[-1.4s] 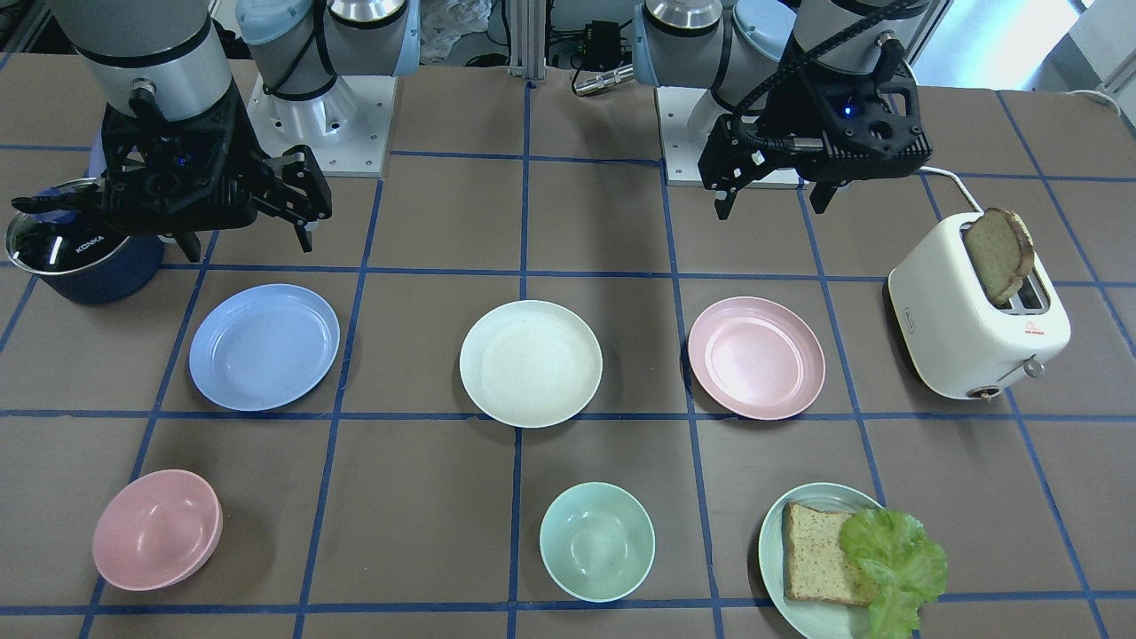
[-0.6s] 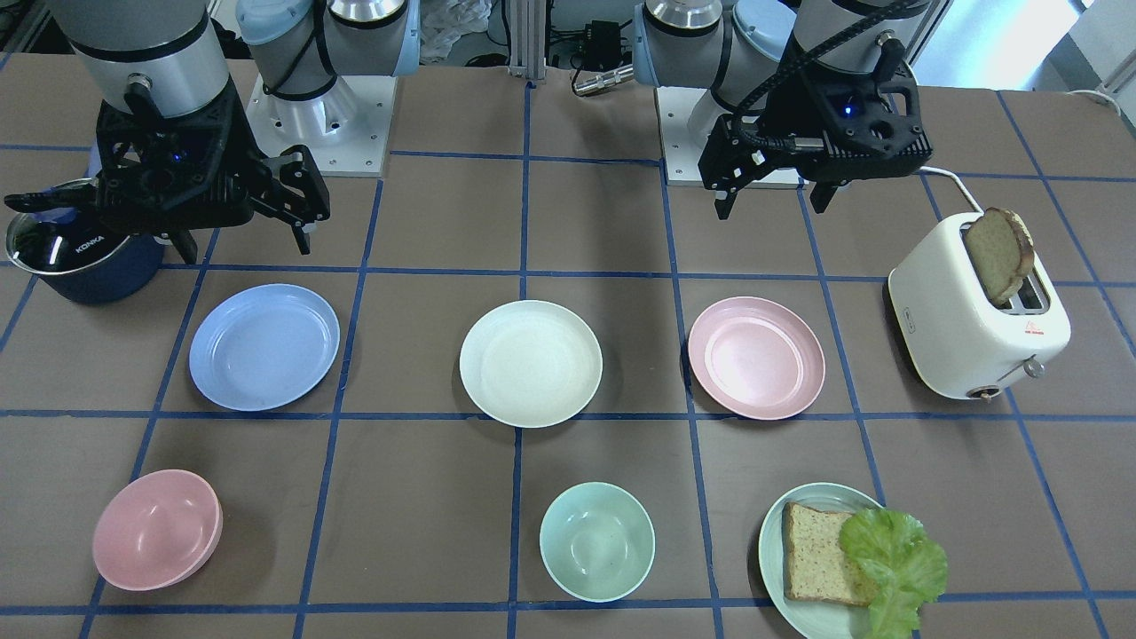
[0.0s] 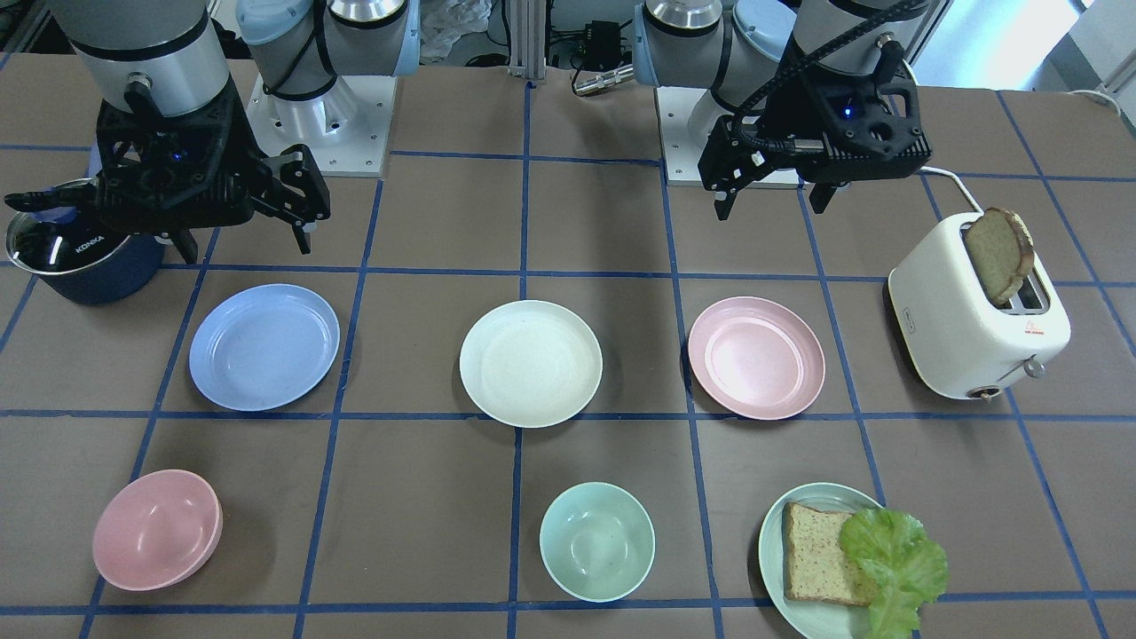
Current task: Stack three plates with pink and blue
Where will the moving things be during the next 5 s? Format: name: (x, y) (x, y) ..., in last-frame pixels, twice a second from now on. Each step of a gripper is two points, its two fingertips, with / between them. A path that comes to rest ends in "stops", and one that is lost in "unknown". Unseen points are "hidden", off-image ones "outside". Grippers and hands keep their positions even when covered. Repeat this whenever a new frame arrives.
pink plate: (756, 357) (756, 357) (756, 357) (756, 357) (756, 357) (756, 357) (756, 358) (755, 362) (751, 366) (737, 369) (671, 368)
robot's left gripper: (812, 208)/(725, 214) (817, 211)/(731, 217) (817, 211)/(731, 215) (811, 218)/(726, 222) (777, 283)/(703, 287) (741, 331)/(677, 334) (719, 353)/(667, 354) (701, 361)/(675, 361) (687, 361)/(683, 361) (665, 364)/(662, 363) (604, 359)/(600, 359)
robot's right gripper: (304, 246)/(200, 255) (318, 242)/(218, 254) (325, 234)/(226, 247) (297, 242)/(198, 254) (260, 251)/(160, 261) (195, 272)/(105, 279) (161, 305)/(76, 309) (176, 321)/(97, 325) (182, 327)/(109, 331) (198, 339)/(132, 343) (205, 347)/(150, 350)

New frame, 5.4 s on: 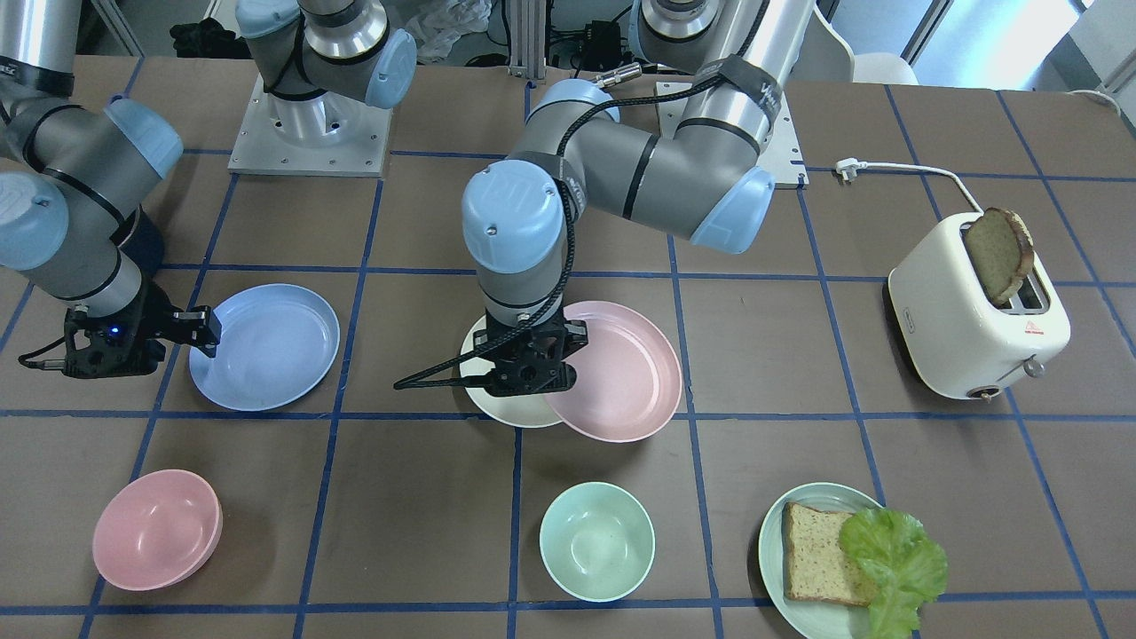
pink plate: (609, 371) (553, 360) (543, 360) (539, 361) stops
blue plate: (264, 346) (264, 346) (264, 346) (264, 346) (264, 346) (258, 352) (251, 358) (243, 364) (281, 371) (331, 378) (381, 385)
robot's left gripper: (539, 368)/(535, 369) (482, 362)/(479, 363) (472, 359)/(469, 359) (480, 358)/(457, 362) (516, 357)/(445, 367) (641, 347)/(560, 357) (757, 304)/(673, 311) (786, 236)/(697, 236) (796, 235)/(709, 236) stops
robot's right gripper: (211, 351)/(162, 354) (205, 354)/(165, 356) (204, 356)/(175, 358) (203, 356)/(180, 357) (202, 357)/(186, 358) (195, 358)/(187, 359) (178, 361)/(173, 361) (163, 359)/(160, 359) (186, 360)/(183, 360) (238, 364)/(234, 364) (306, 364)/(303, 364)

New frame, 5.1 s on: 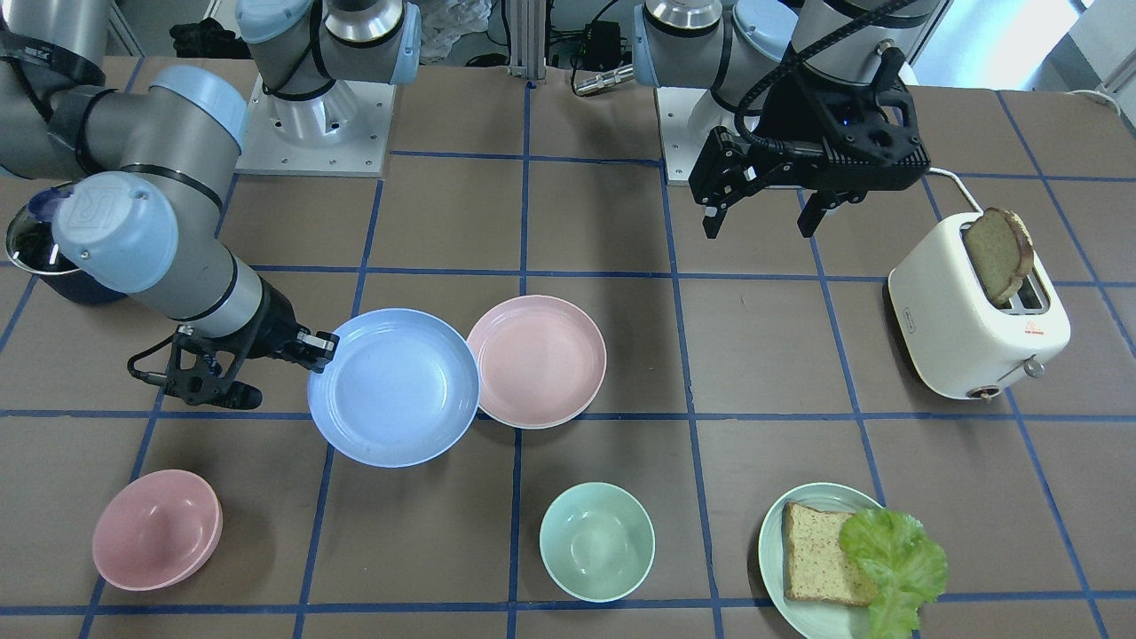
blue plate: (394, 387) (447, 371) (499, 356) (529, 346) (535, 343) (536, 347) (538, 357) stops
robot's right gripper: (322, 363)/(319, 363) (387, 352)/(384, 351) (441, 328)/(438, 327) (466, 321)/(463, 321) (469, 325)/(467, 324) (469, 328)/(466, 328) (471, 337)/(468, 337) (477, 342)/(458, 340) (486, 347)/(431, 343) (436, 347)/(369, 349) (338, 311)/(255, 312)

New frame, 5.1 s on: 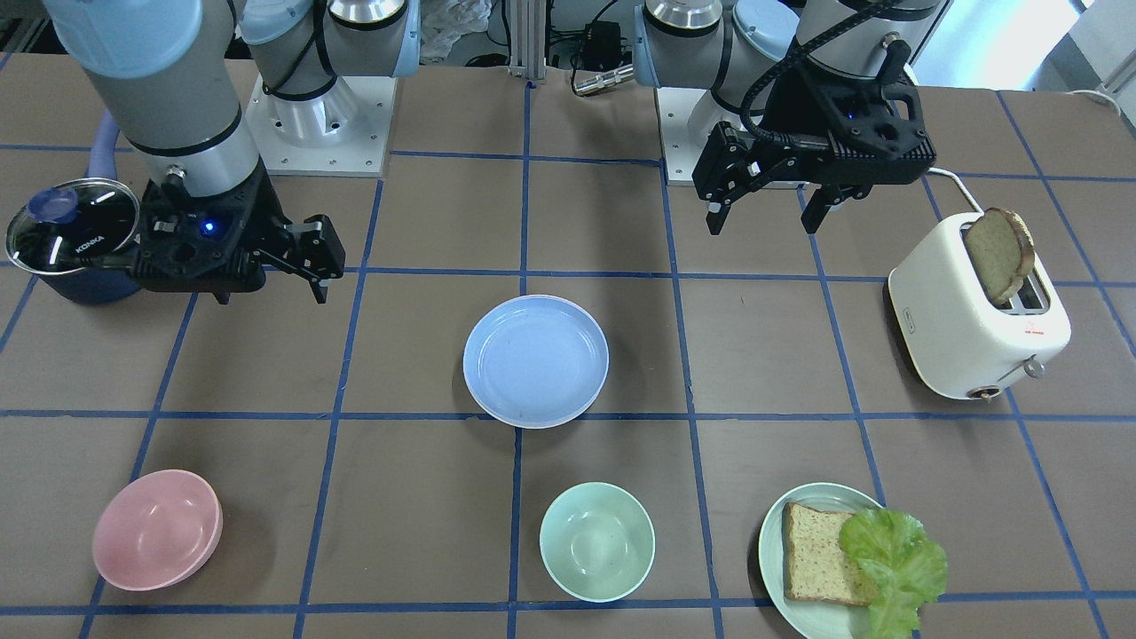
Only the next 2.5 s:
robot's right gripper: (320, 296)/(233, 297) (300, 246)/(205, 246) (314, 222)/(218, 225) (321, 210)/(227, 213) stops

